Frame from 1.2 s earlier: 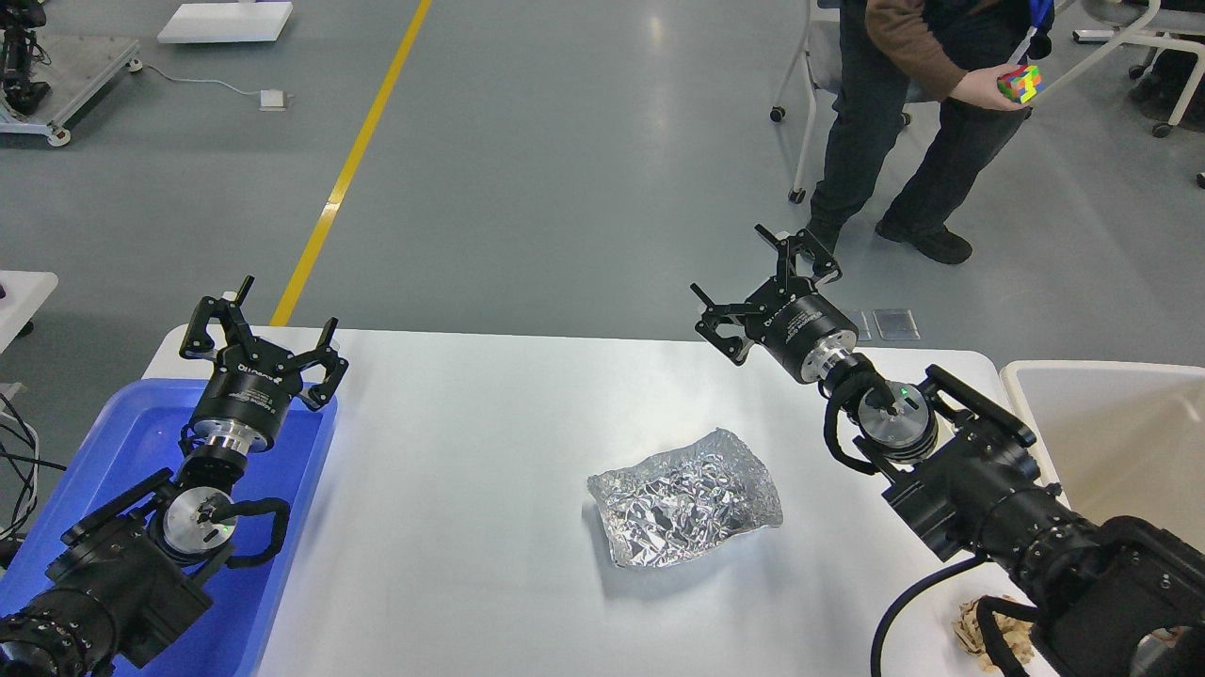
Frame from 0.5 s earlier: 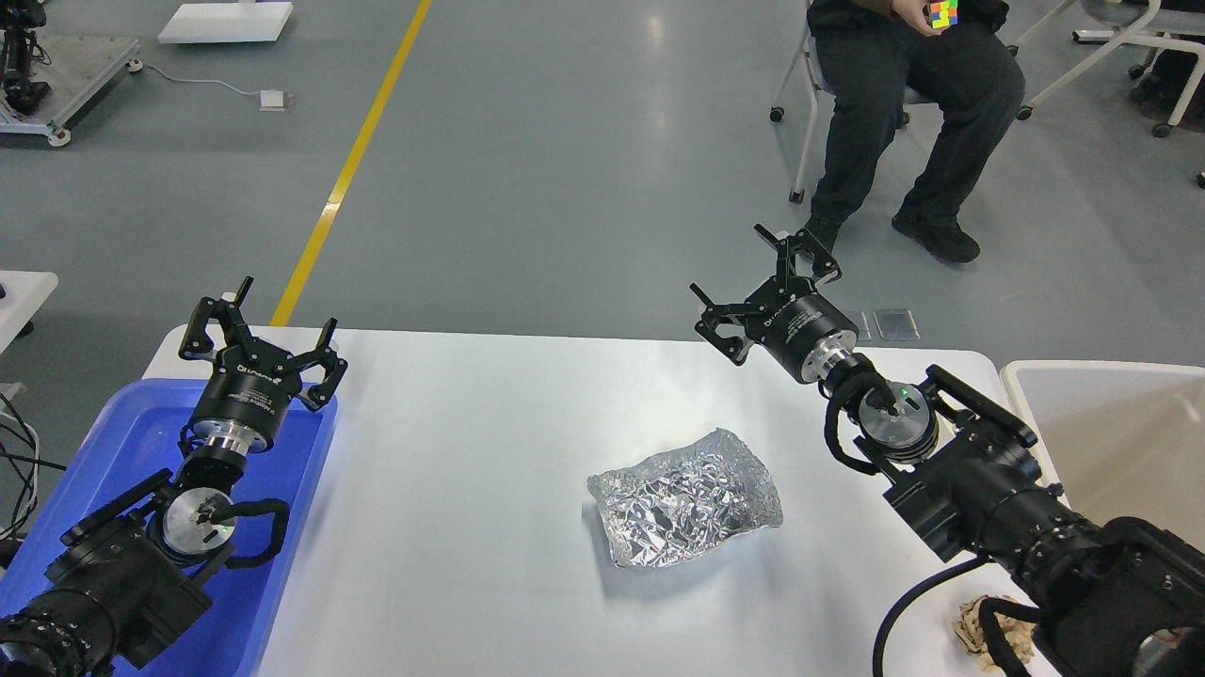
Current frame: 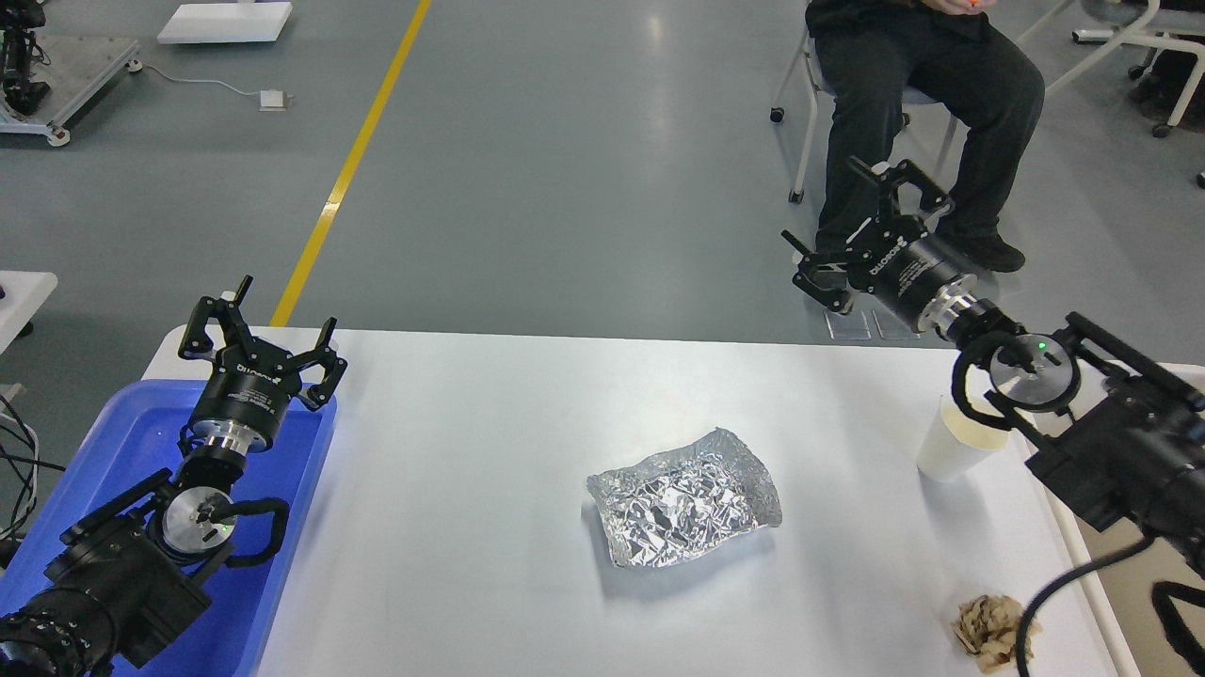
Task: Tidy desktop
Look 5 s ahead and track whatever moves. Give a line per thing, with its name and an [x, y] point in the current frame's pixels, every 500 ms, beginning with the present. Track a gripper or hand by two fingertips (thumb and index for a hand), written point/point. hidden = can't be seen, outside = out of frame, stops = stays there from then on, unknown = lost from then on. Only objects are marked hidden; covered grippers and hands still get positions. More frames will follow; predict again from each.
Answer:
white paper cup: [960, 436] [960, 436] [960, 436] [960, 436] [960, 436] [960, 436] [960, 436] [960, 436] [961, 436] [964, 432] [974, 367]
multicoloured puzzle cube: hidden hidden [1045, 67] [1038, 90] [1048, 87] [1048, 83] [1045, 84] [1043, 88] [1041, 90] [1039, 108] [1023, 126]
human hand on the left: [979, 0]/[985, 8] [1030, 0]/[1039, 2] [1036, 53]/[1043, 65] [1036, 78]/[1044, 88] [1040, 74]/[1049, 83] [1037, 65]/[1045, 84] [1035, 63]/[1040, 89] [1037, 72]/[1039, 87] [1029, 78]/[1032, 96] [1035, 89]/[1033, 106] [1025, 98]/[1023, 134]
human hand on the right: outside [1054, 0]/[1039, 19] [1047, 55]/[1053, 79] [1046, 75]/[1046, 101] [1053, 73]/[1055, 98] [1054, 70]/[1056, 98] [1055, 70]/[1055, 100] [1059, 73]/[1049, 100] [1049, 77]/[1050, 105] [1043, 93]/[1045, 119] [1034, 107]/[1032, 133]
robot's right gripper: [859, 159]/[796, 225] [958, 146]/[917, 234] [985, 294]/[1027, 343] [975, 360]/[1044, 371] [938, 390]/[1004, 396] [953, 394]/[1020, 400] [961, 405]/[1027, 410] [956, 409]/[1001, 413] [975, 413]/[976, 413] [986, 409]/[986, 409] [998, 344]/[998, 344]

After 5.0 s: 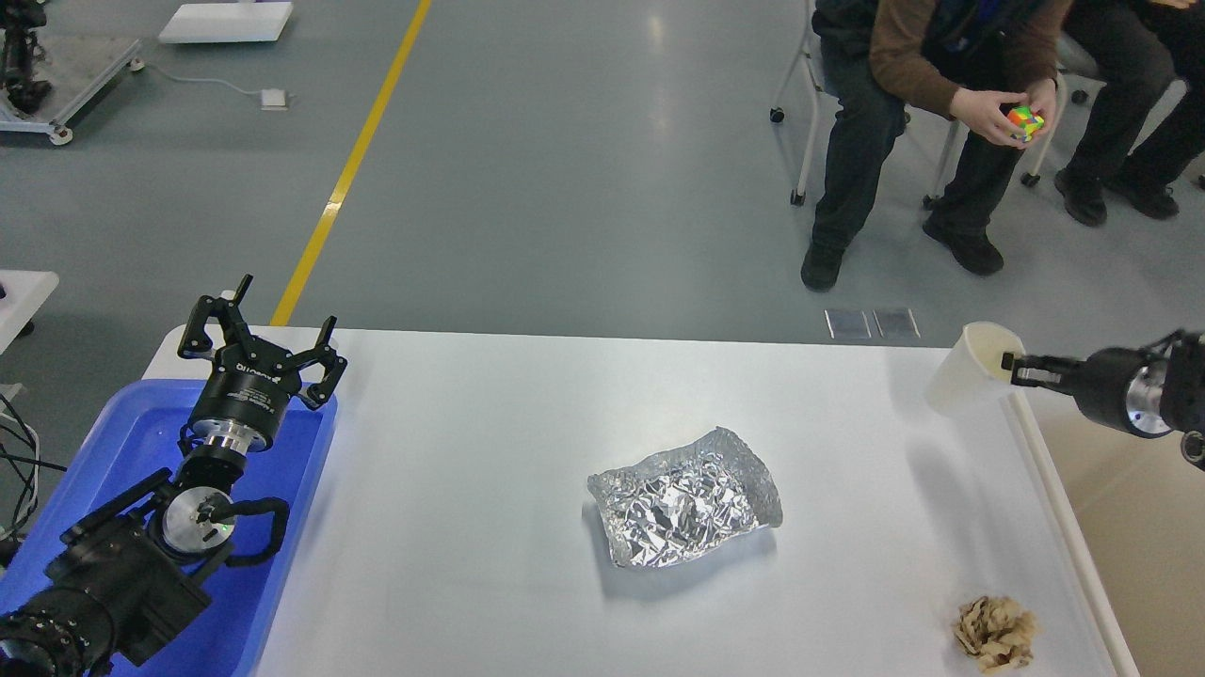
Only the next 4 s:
white paper cup: [973, 369] [1067, 316] [1137, 286] hidden [1171, 454] [1152, 480] hidden hidden hidden
multicoloured puzzle cube: [1024, 124] [1012, 135] [1019, 129] [1015, 130] [999, 122] [993, 111] [1002, 116] [1006, 121] [1014, 116]
human hand on the left: [1026, 96]/[1024, 132] [1007, 124]/[1009, 150] [1007, 127]/[1010, 150] [1001, 127]/[997, 147] [988, 112]/[981, 127] [995, 98]/[987, 111] [993, 90]/[984, 103] [972, 82]/[969, 100] [971, 105]/[974, 131]
human hand on the right: [1036, 105]/[1034, 132] [1018, 119]/[1022, 145] [1020, 114]/[1027, 140] [1015, 114]/[1025, 138] [1000, 103]/[1011, 126] [995, 88]/[1004, 113] [1003, 96]/[1014, 120] [1005, 106]/[1018, 126] [1012, 101]/[1024, 121]
robot's right gripper: [997, 346]/[997, 346] [1070, 250]/[1070, 250] outside outside outside outside outside outside/[1120, 324] [1075, 245]/[988, 281]

